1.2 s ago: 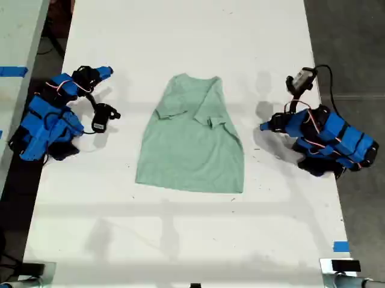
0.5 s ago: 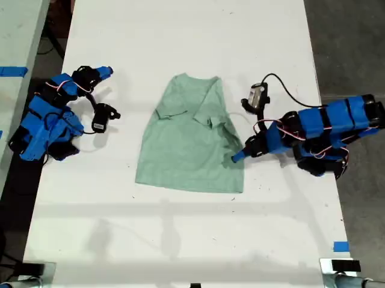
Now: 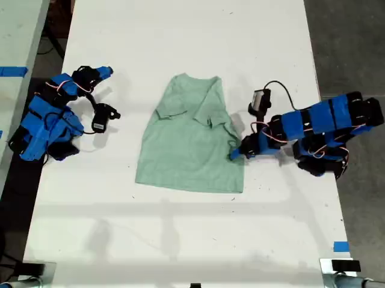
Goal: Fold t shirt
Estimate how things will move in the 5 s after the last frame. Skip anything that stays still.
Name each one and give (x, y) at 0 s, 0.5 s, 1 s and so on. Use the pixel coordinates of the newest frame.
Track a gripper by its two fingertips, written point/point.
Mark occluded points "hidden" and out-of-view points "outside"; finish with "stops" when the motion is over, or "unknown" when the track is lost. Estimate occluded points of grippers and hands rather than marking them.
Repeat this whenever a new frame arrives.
light green t-shirt: (191, 139) (194, 139) (201, 139) (196, 138) (191, 137) stops
robot's right gripper: (247, 156)/(235, 155) (241, 154)/(240, 153) (243, 140)/(242, 140) (206, 141)/(205, 141) (201, 135)/(195, 135) (236, 126)/(228, 126) (260, 134)/(259, 134) stops

